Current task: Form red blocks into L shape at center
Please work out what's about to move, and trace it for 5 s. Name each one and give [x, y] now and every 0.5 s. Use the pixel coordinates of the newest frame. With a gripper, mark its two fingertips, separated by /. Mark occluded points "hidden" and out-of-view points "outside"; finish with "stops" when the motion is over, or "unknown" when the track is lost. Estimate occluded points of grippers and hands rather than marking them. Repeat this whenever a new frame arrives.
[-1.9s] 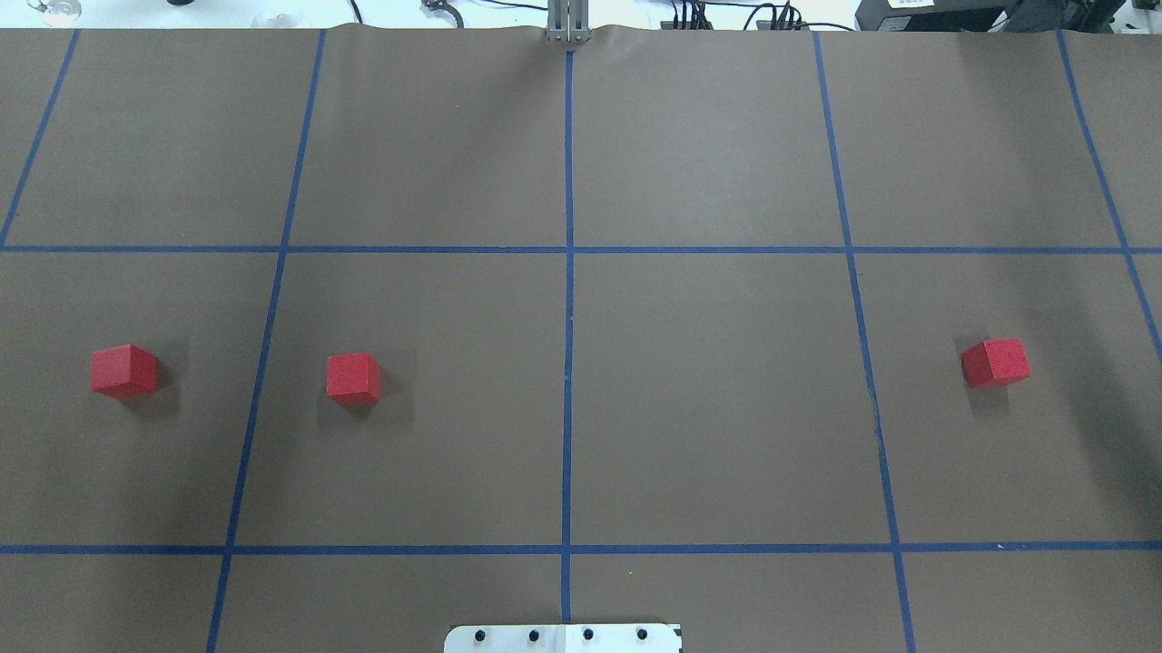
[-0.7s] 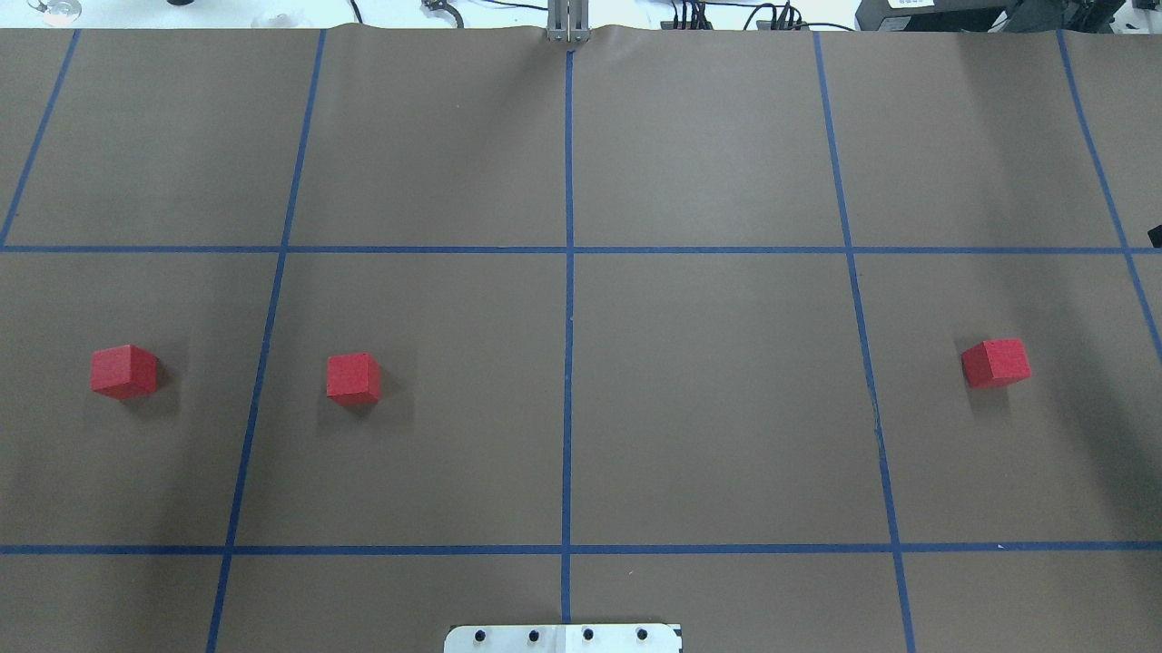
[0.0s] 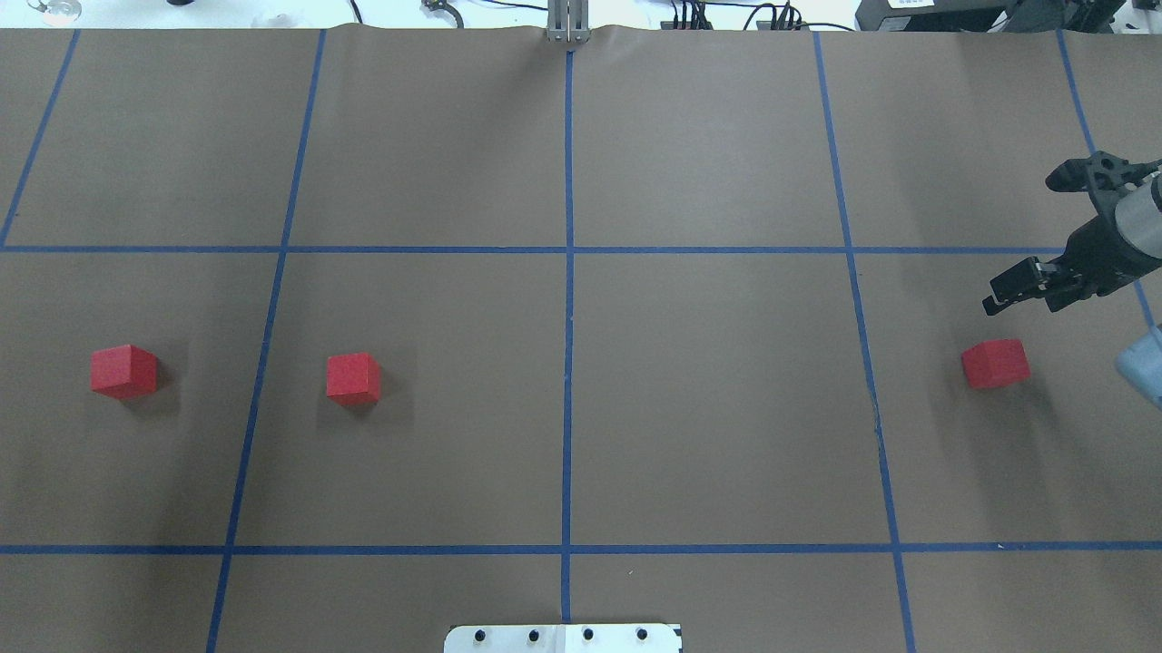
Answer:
red cube: [995, 363] [995, 363] [995, 363] [996, 364] [987, 363] [892, 343] [733, 339] [582, 352] [554, 355] [561, 357] [565, 359]
robot's right gripper: [991, 308]/[1050, 304] [981, 325]/[1041, 323] [974, 341]/[1035, 340] [966, 359]/[1027, 358] [976, 370]/[1015, 369] [931, 345]/[967, 345] [708, 342]/[746, 347] [558, 351]/[597, 361] [536, 357]/[575, 365] [544, 361]/[582, 367] [547, 362]/[585, 368]

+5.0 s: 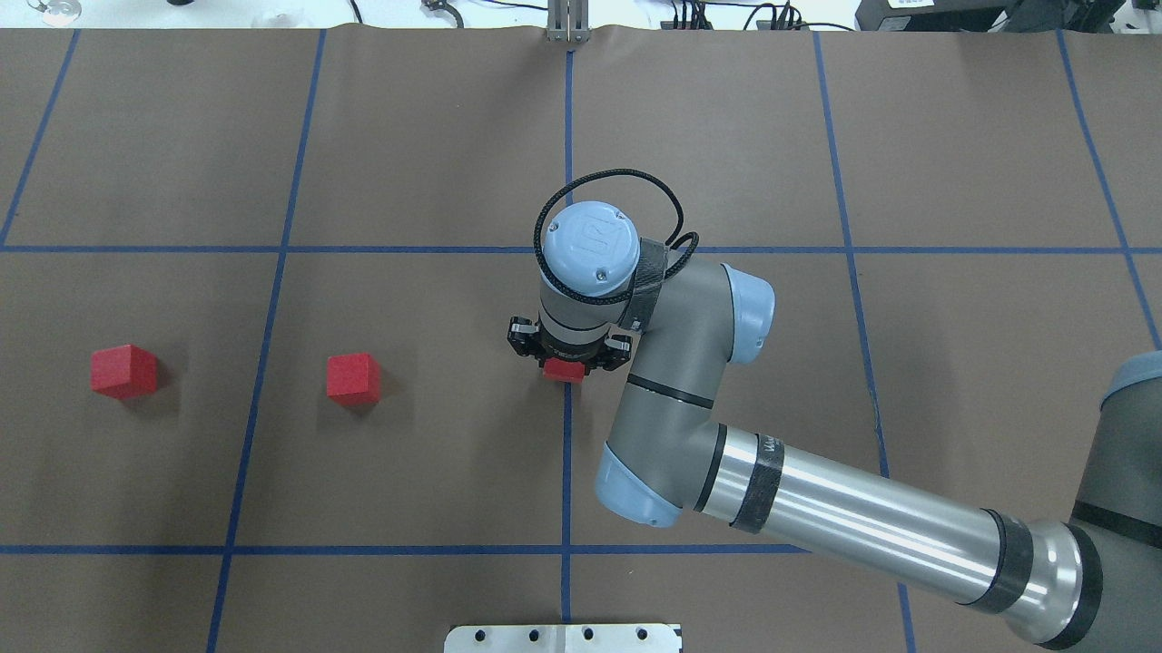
robot's left gripper: outside outside outside outside outside [180, 306]/[245, 291] [313, 378]/[383, 373] [312, 389]/[382, 387] [319, 389]/[388, 388] [327, 388]/[393, 387] [346, 381]/[394, 380]
robot's right gripper: [547, 362]/[585, 368] [547, 366]/[585, 371] [545, 363]/[596, 369] [533, 346]/[601, 354] [623, 316]/[693, 327] [736, 295]/[805, 300] [777, 288]/[845, 293] stops

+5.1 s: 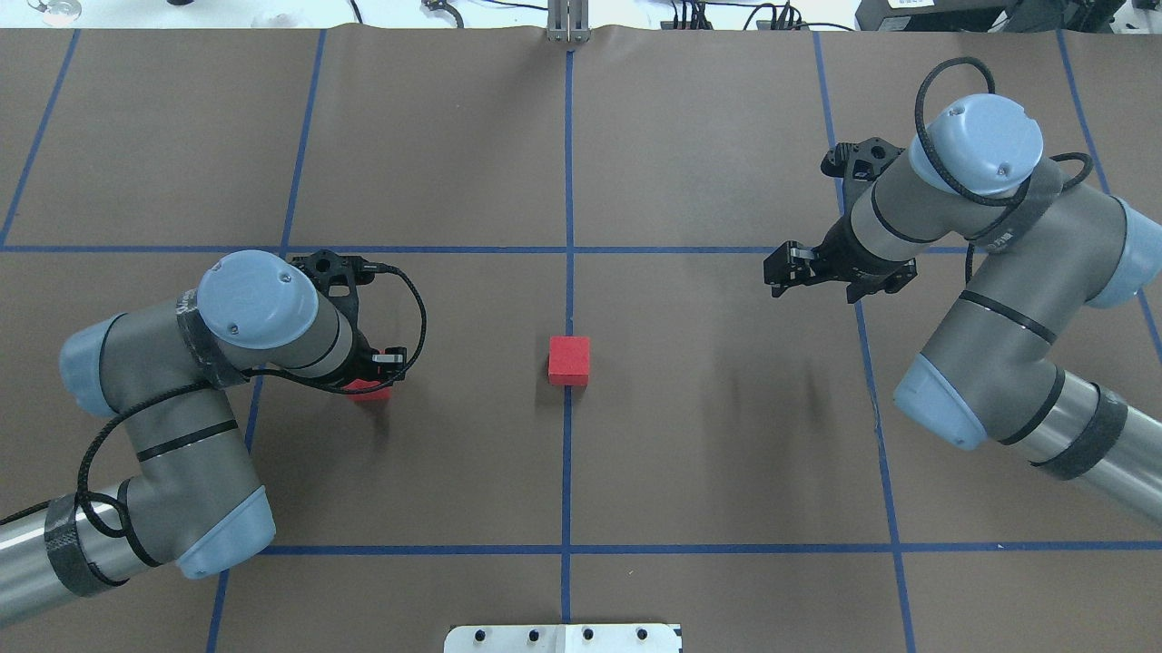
red cube: [369, 379] [418, 335] [468, 320] [518, 309] [569, 298] [577, 300] [577, 305] [575, 307] stops
robot's left gripper: [351, 379]/[390, 378] [393, 338]/[432, 337] [505, 276]/[543, 278] [550, 269]/[588, 278] [557, 290]/[594, 299] [557, 295]/[594, 303] [564, 303]/[601, 309] [570, 300]/[608, 305] [561, 305]/[599, 309] [556, 309]/[593, 312] [558, 314]/[595, 316]

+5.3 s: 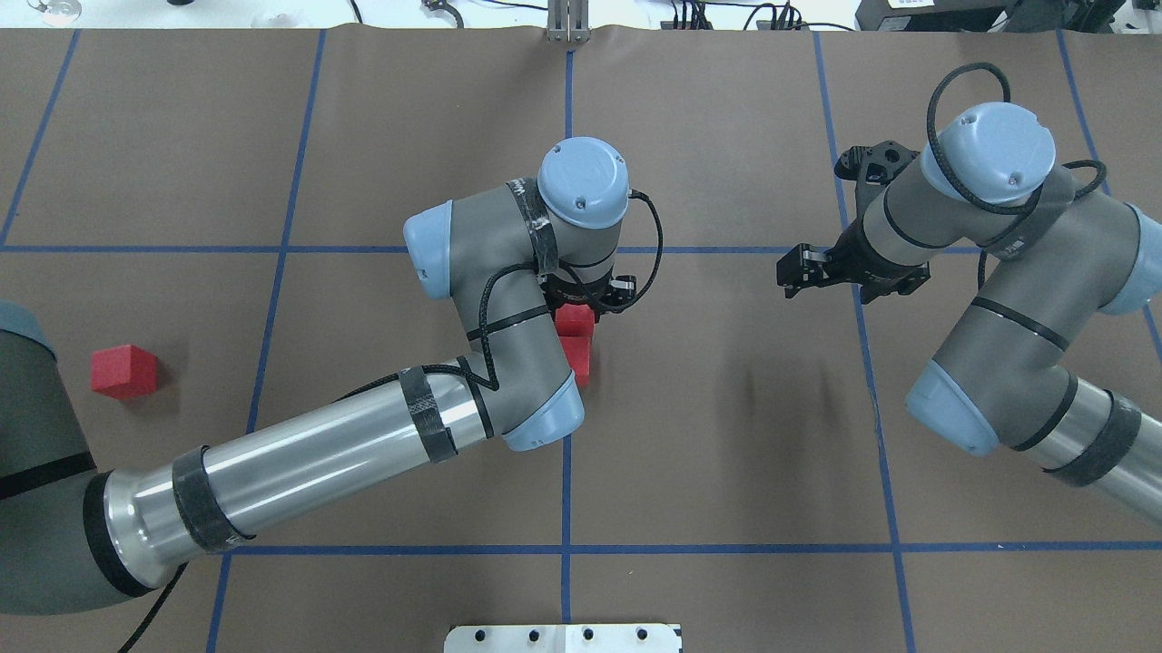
robot's left gripper: [558, 315]/[595, 317] [558, 317]/[596, 319] [554, 321]/[592, 323] [545, 329]/[583, 331] [547, 330]/[585, 332] [550, 333]/[588, 334] [552, 335]/[590, 335] [555, 338]/[593, 338] [556, 338]/[594, 339] [554, 341]/[593, 341] [544, 339]/[610, 340]

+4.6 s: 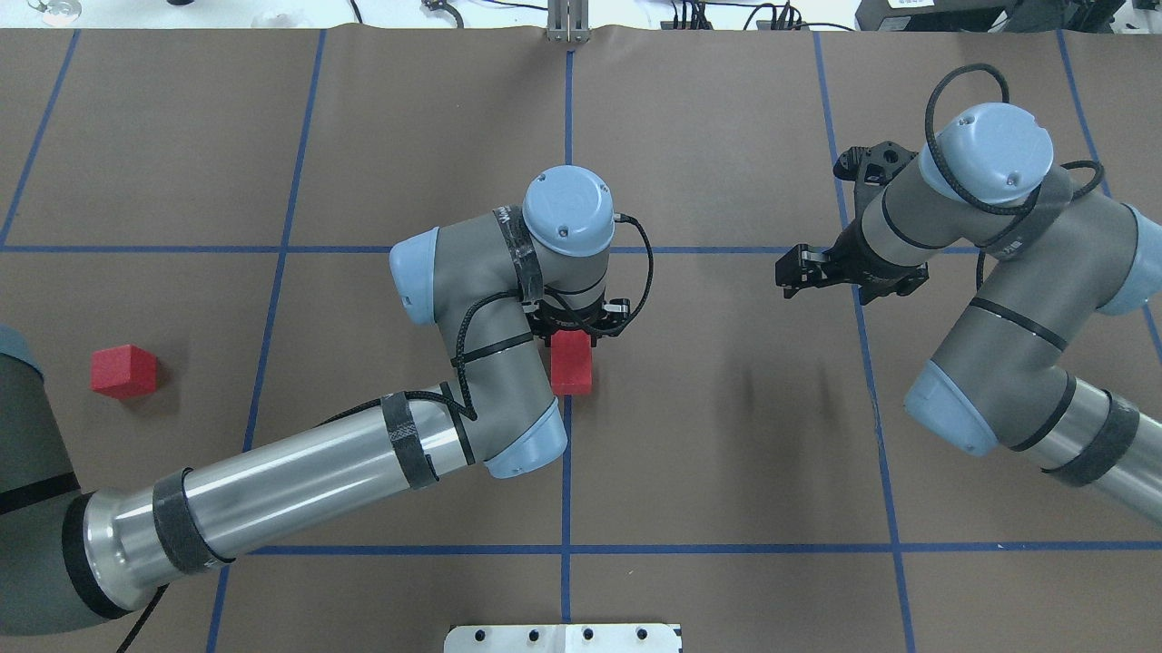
red cube: [123, 372] [123, 372] [123, 372] [123, 372] [123, 372] [123, 372] [123, 372] [123, 372] [123, 372] [127, 372] [145, 358]
robot's left gripper: [553, 341]/[595, 342] [546, 338]/[612, 338] [540, 315]/[611, 314] [362, 312]/[434, 316] [140, 320]/[206, 331] [69, 337]/[137, 332] [66, 346]/[133, 335] [85, 357]/[151, 345] [93, 363]/[160, 353] [106, 368]/[157, 361] [135, 355]/[173, 350]

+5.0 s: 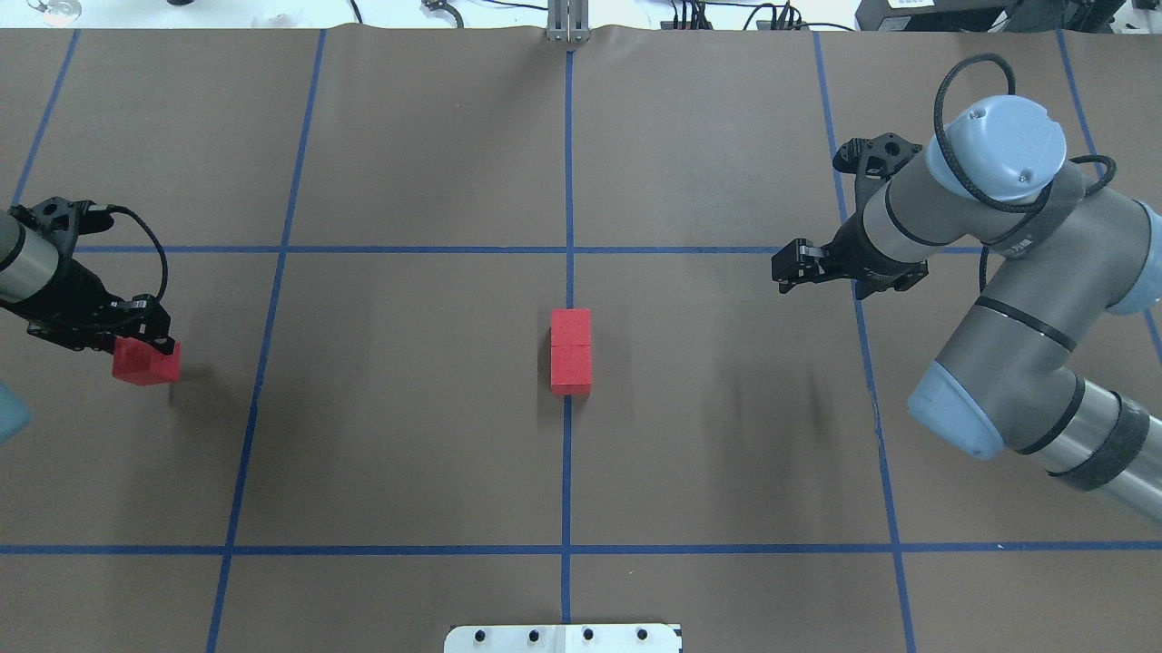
red cube: [145, 357] [271, 315] [367, 306] [459, 300] [539, 297] [523, 307] [518, 307] [512, 302] [516, 315] [523, 332] [523, 332]
robot's left gripper: [136, 354]/[174, 349] [245, 311]/[283, 294] [420, 318]/[447, 287] [496, 307]/[514, 273] [521, 312]/[538, 280] [502, 324]/[520, 291] [498, 324]/[514, 290] [494, 320]/[502, 285] [501, 342]/[505, 306] [507, 353]/[510, 318] [509, 356]/[511, 321]

